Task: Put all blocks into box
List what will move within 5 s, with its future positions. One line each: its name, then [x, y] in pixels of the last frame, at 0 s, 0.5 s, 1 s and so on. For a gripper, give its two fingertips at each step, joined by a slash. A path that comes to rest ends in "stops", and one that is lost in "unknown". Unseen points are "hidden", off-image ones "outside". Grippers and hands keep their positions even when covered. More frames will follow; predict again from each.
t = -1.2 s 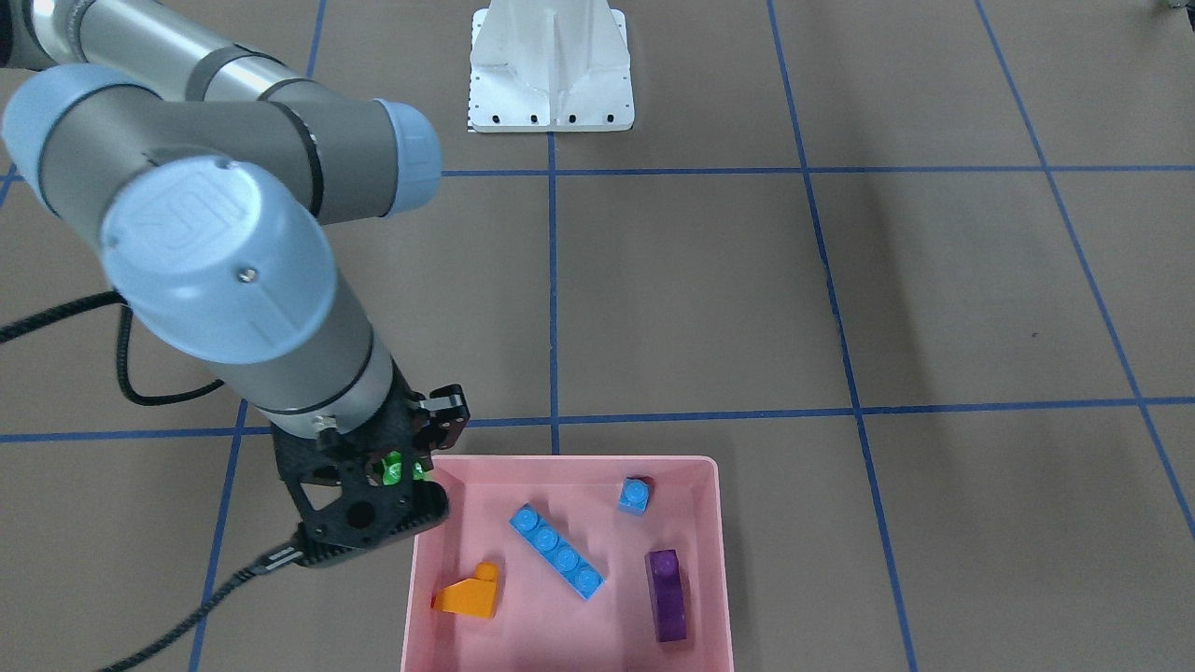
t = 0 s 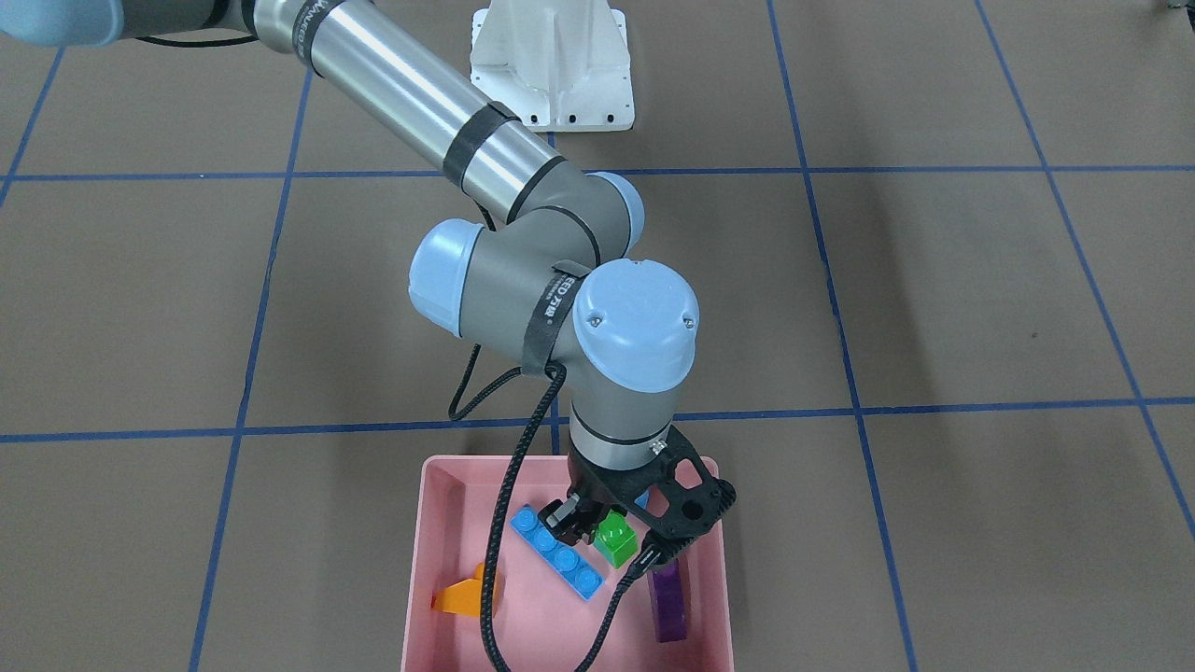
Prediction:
robot's right gripper: [615, 517]/[586, 540] [641, 493]/[576, 540] [623, 499]/[546, 544] [511, 494]/[418, 535] [300, 443]/[207, 477] [47, 345]/outside outside outside outside stops

